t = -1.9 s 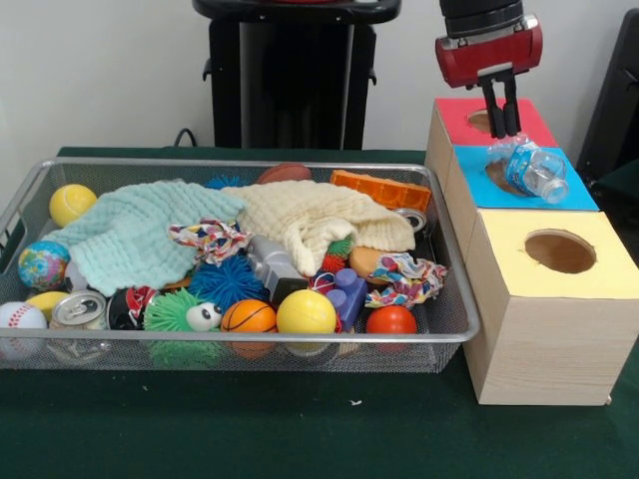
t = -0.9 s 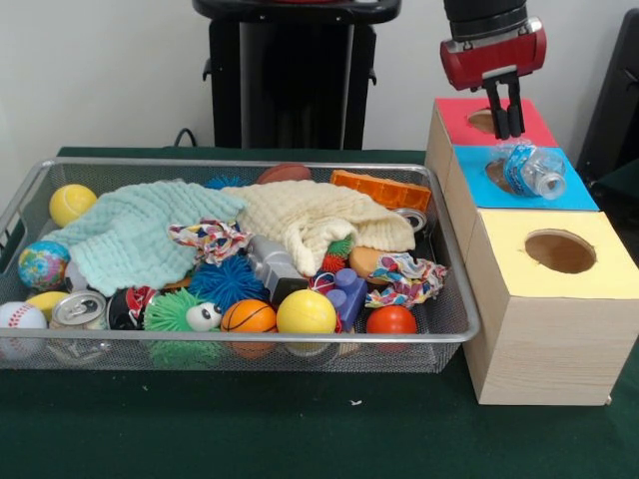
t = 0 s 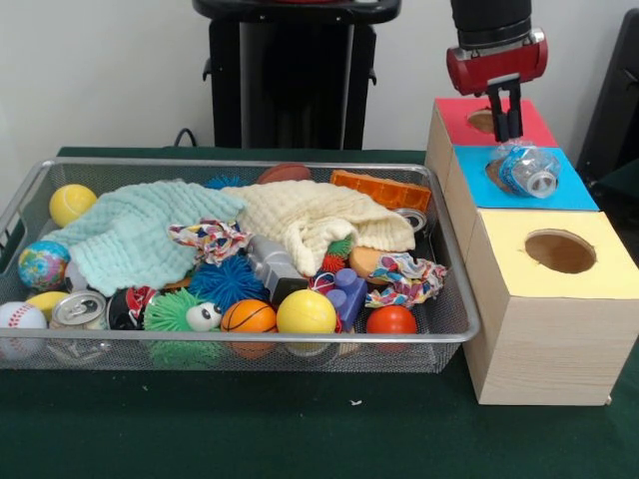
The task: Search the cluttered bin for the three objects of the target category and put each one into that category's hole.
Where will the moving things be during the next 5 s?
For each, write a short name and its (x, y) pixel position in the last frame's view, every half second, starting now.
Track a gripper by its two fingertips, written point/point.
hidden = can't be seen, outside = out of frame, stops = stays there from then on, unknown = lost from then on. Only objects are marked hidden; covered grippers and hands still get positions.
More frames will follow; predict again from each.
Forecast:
gripper: (505, 139)/(505, 139) (495, 144)/(495, 144) (489, 144)/(489, 144) (490, 129)/(490, 129) (491, 115)/(491, 115) (498, 115)/(498, 115) (495, 121)/(495, 121) (498, 128)/(498, 128) (497, 134)/(497, 134) (515, 137)/(515, 137) (521, 137)/(521, 137)

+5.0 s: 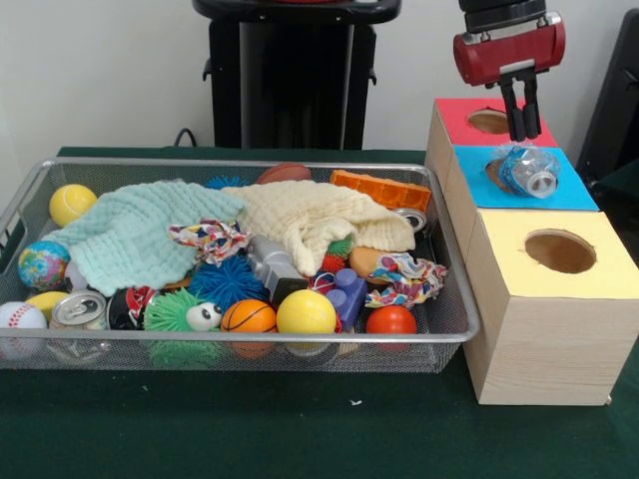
gripper: (521, 137)/(521, 137) (522, 141)/(522, 141) (527, 139)/(527, 139) (525, 140)/(525, 140) (514, 142)/(514, 142) (508, 147)/(508, 147) (498, 158)/(498, 158) (494, 161)/(494, 161) (494, 155)/(494, 155) (492, 128)/(492, 128) (489, 111)/(489, 111)

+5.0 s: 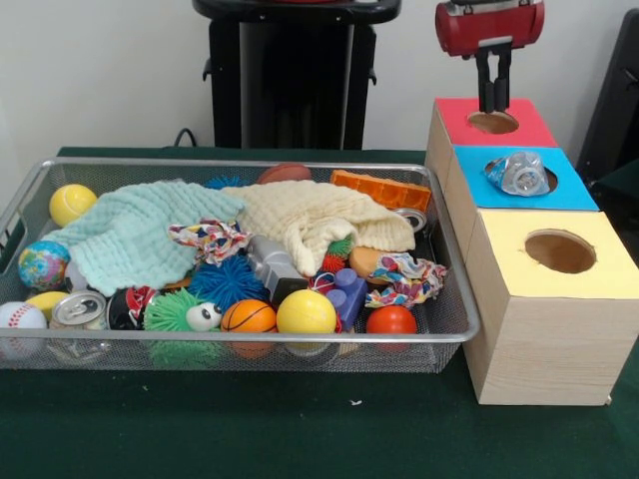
gripper: (489, 111)/(489, 111) (492, 113)/(492, 113) (498, 119)/(498, 119) (497, 125)/(497, 125) (504, 137)/(504, 137) (502, 145)/(502, 145) (503, 148)/(503, 148) (507, 152)/(507, 152) (507, 157)/(507, 157) (500, 166)/(500, 166) (481, 171)/(481, 171)

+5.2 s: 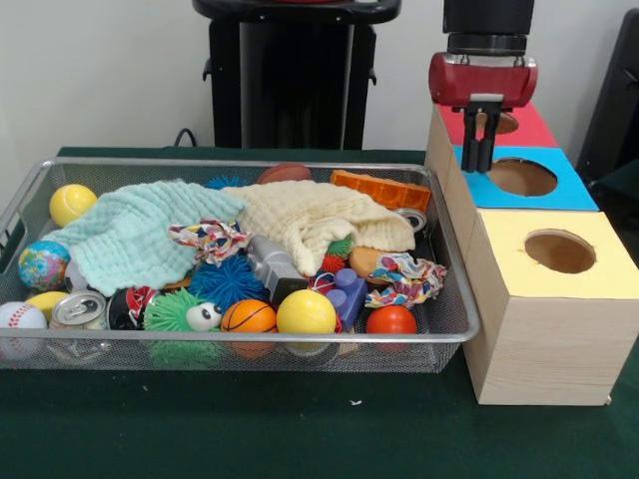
gripper: (472, 170)/(472, 170) (448, 152)/(448, 152) (406, 136)/(406, 136) (274, 133)/(274, 133) (243, 131)/(236, 129) (277, 131)/(237, 124) (277, 133)/(240, 127) (282, 163)/(247, 159) (295, 170)/(262, 168) (317, 166)/(286, 166) (326, 172)/(295, 173)

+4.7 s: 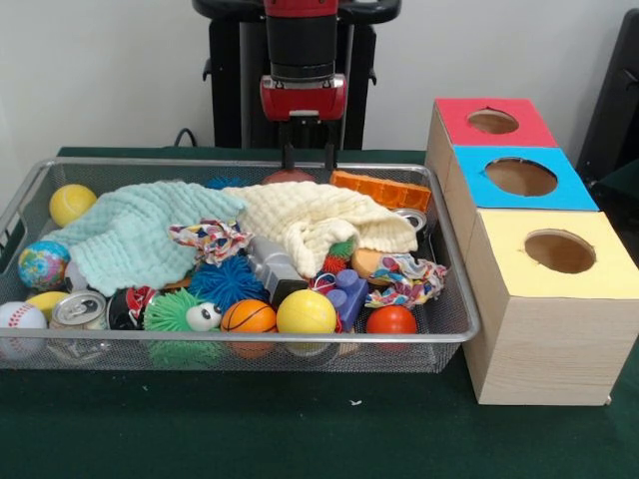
gripper: (321, 167)/(290, 168) (328, 174)/(297, 175) (339, 177)/(307, 178) (350, 174)/(319, 175) (338, 176)/(307, 176) (317, 181)/(286, 178) (300, 188)/(268, 185) (273, 207)/(241, 204) (259, 219)/(224, 219) (286, 211)/(253, 213) (280, 208)/(280, 208)

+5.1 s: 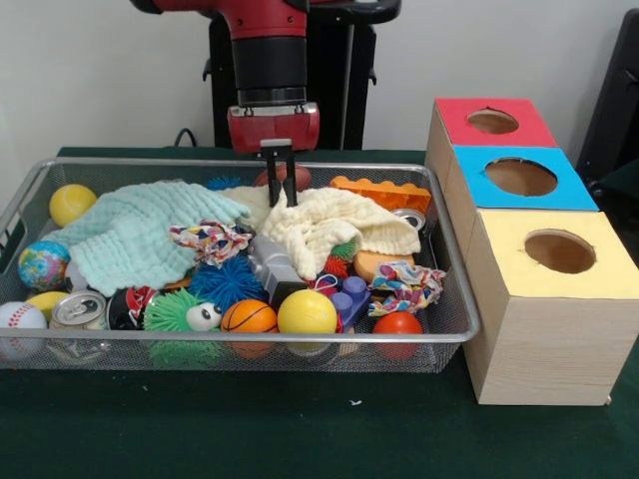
cream cloth: (321, 223) (312, 215) (290, 201) (246, 185) (204, 175) (202, 173) (229, 169) (267, 169) (303, 168) (327, 163) (353, 153)
crumpled multicoloured paper: (213, 242) (213, 241) (210, 240) (195, 246) (171, 263) stops
gripper: (280, 207)/(280, 207) (286, 191)/(286, 191) (259, 161)/(259, 161) (201, 144)/(201, 144) (166, 124)/(166, 124) (182, 120)/(182, 120) (222, 113)/(222, 113) (273, 112)/(273, 112) (313, 110)/(313, 110) (348, 100)/(348, 100) (382, 90)/(382, 90)

